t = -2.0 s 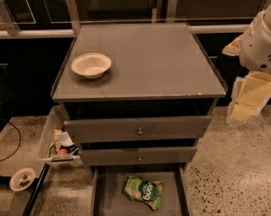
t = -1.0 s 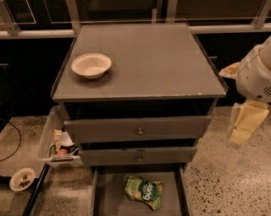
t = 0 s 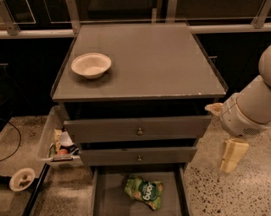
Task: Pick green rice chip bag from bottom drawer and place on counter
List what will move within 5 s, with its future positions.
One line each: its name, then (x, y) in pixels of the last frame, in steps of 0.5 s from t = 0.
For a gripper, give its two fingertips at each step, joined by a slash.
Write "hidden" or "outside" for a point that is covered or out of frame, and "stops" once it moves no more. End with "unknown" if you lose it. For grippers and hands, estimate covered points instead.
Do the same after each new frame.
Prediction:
robot gripper: (205, 108)/(224, 173) (196, 123)/(211, 185) (186, 138)/(197, 195) (184, 143)/(193, 197) (182, 148)/(185, 198) (178, 154)/(176, 201) (170, 160)/(166, 203) (162, 163)/(160, 205) (155, 167)/(154, 208) (148, 174)/(147, 213) (147, 175)/(145, 213)

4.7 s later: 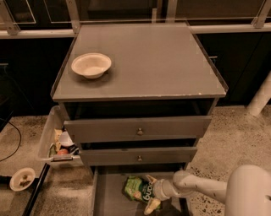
green rice chip bag: (144, 192) (144, 192) (144, 192) (144, 192) (144, 192) (143, 191) (143, 191) (143, 190) (144, 190) (149, 187) (158, 180)
robot gripper: (147, 175)/(146, 213) (147, 175)/(145, 213) (147, 175)/(144, 211) (147, 175)/(144, 208) (147, 177)/(143, 205) (145, 180)/(140, 200) (145, 182)/(138, 198) (144, 182)/(137, 197) (146, 182)/(141, 196) (150, 179)/(148, 194) (158, 172)/(157, 187)

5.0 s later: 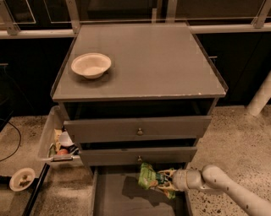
green rice chip bag: (158, 180) (157, 180) (155, 177) (154, 170) (155, 160) (163, 151) (163, 150) (167, 129) (171, 96) (173, 72) (166, 66)
robot gripper: (158, 172)/(157, 187) (157, 172)/(156, 187) (156, 169)/(156, 185) (154, 163)/(155, 179) (154, 152)/(156, 170) (162, 143)/(164, 162) (161, 141)/(165, 160) (165, 120)/(170, 139) (174, 85)/(178, 104) (178, 61)/(181, 80) (170, 55)/(172, 73)

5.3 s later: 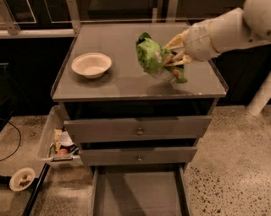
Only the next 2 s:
green rice chip bag: (160, 59) (159, 56) (158, 59) (154, 61) (154, 61)
robot gripper: (163, 48)/(164, 65) (162, 46)/(162, 62) (160, 49)/(159, 63) (156, 52)/(155, 66) (156, 52)/(155, 66)

